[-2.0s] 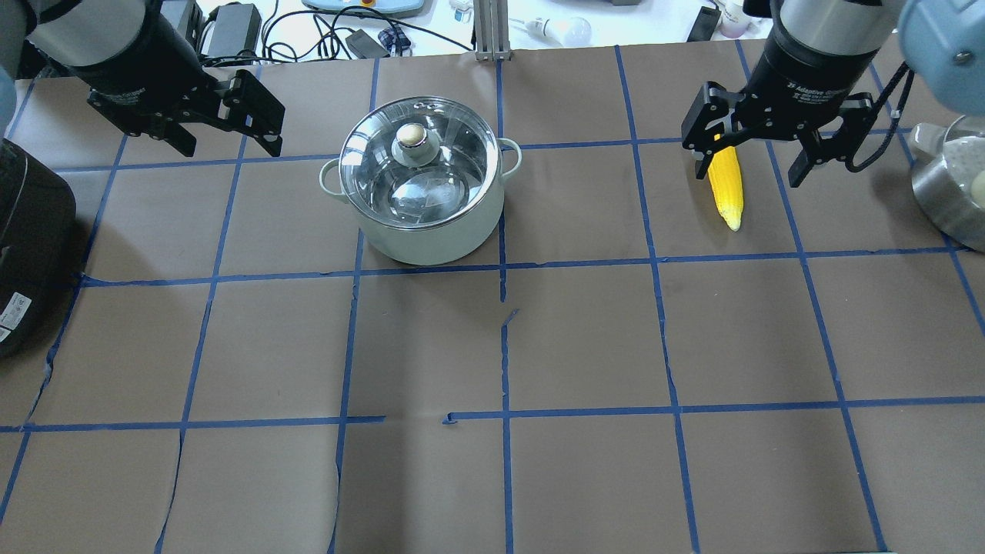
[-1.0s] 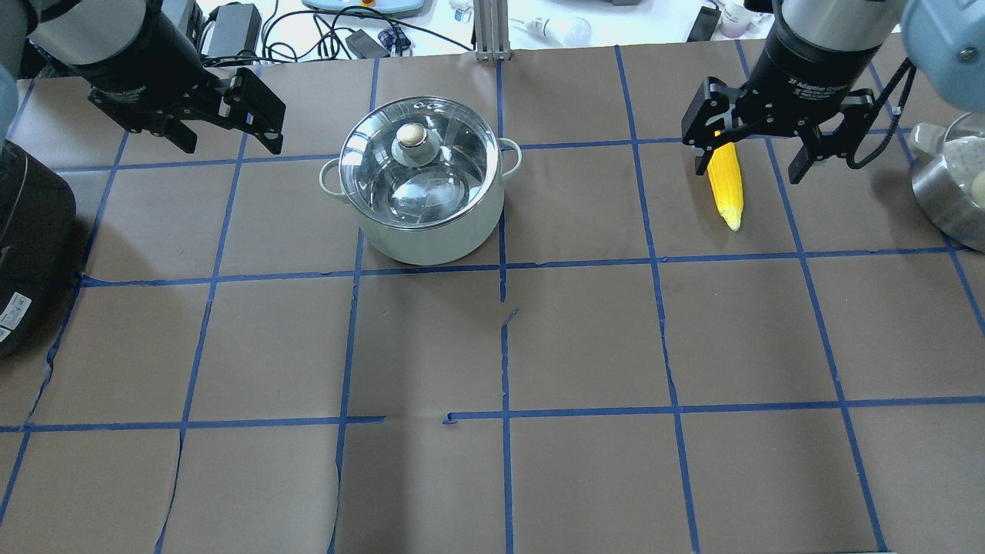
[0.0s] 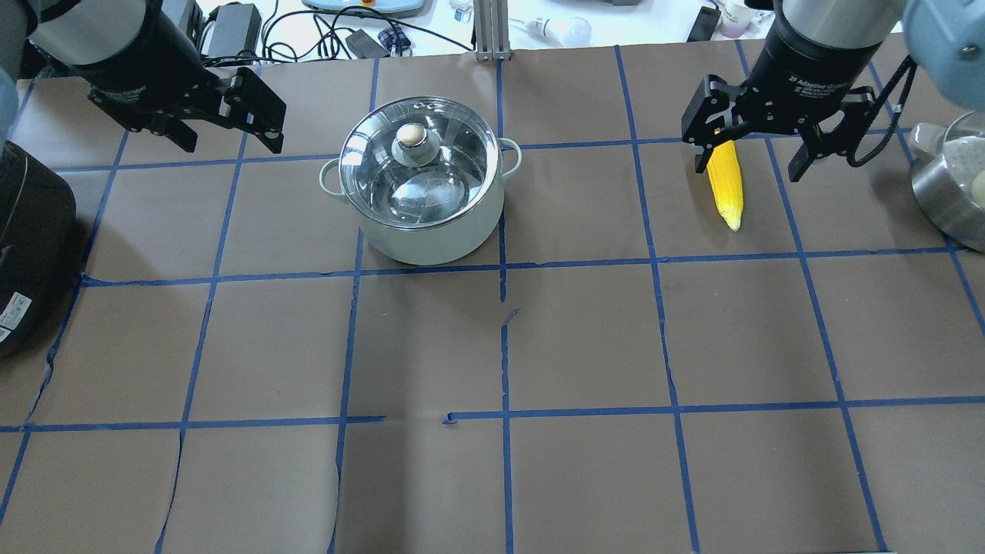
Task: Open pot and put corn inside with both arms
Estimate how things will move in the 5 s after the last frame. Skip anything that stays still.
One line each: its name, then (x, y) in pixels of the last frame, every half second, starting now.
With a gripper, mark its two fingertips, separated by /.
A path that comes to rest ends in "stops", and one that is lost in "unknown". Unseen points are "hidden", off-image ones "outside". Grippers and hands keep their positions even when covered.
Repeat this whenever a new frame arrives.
robot's right gripper: (701, 168)/(787, 176) (701, 170)/(786, 179) (697, 165)/(779, 173) (688, 145)/(763, 153) (710, 147)/(780, 156) (707, 154)/(769, 162) (707, 160)/(765, 164) (708, 168)/(762, 170) (703, 177)/(755, 178) (703, 179)/(754, 181) (712, 184)/(741, 185)

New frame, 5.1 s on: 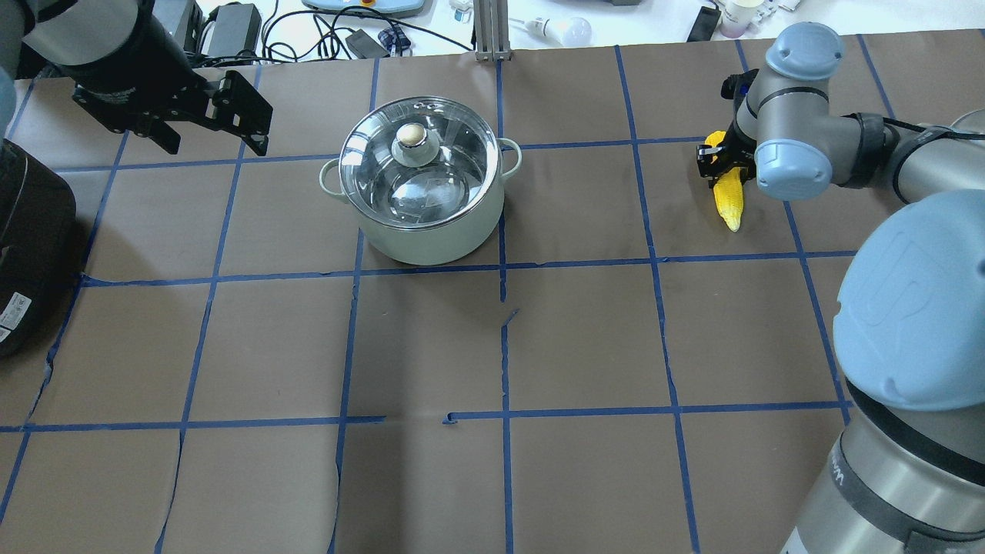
glass pot lid: (419, 160) (419, 160) (419, 160) (419, 160) (419, 160) (419, 160) (402, 157) (376, 151) (345, 147) (249, 165) (202, 211)
yellow corn cob: (723, 180) (737, 149) (746, 133) (728, 125) (697, 128) (681, 131) (668, 130) (653, 125) (634, 121) (568, 111) (477, 107)
robot's left gripper: (181, 149)/(262, 150) (180, 151)/(260, 151) (236, 146)/(308, 140) (351, 150)/(414, 141) (391, 143)/(449, 135) (398, 145)/(449, 139) (408, 144)/(439, 141) (402, 137)/(433, 134) (330, 126)/(362, 125) (210, 144)/(241, 145) (189, 200)/(215, 204)
robot's right gripper: (714, 183)/(738, 184) (728, 152)/(748, 152) (735, 132)/(757, 132) (703, 131)/(725, 132) (678, 135)/(700, 135) (668, 136)/(689, 135) (665, 139)/(687, 138) (648, 140)/(670, 140) (624, 122)/(646, 122) (546, 105)/(569, 106) (454, 101)/(476, 102)

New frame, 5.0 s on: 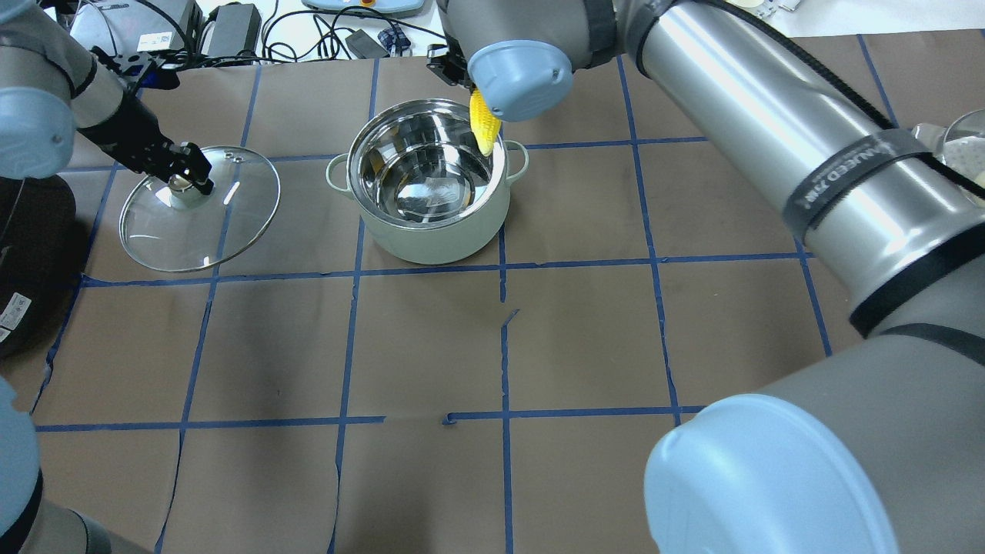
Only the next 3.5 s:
glass pot lid: (200, 208) (223, 240) (237, 251) stops
yellow corn cob: (482, 103) (433, 147) (431, 168) (436, 177) stops
robot's left gripper: (186, 196)/(212, 200) (208, 225)/(232, 229) (209, 228)/(238, 233) (185, 206)/(233, 215) (162, 173)/(220, 178) (198, 137)/(274, 139) (259, 148)/(341, 147) (250, 145)/(332, 143)
robot's right gripper: (460, 99)/(482, 100) (424, 141)/(446, 141) (423, 161)/(451, 158) (404, 146)/(463, 137) (473, 104)/(539, 99) (621, 108)/(699, 109) (698, 159)/(783, 160) (704, 173)/(790, 175)

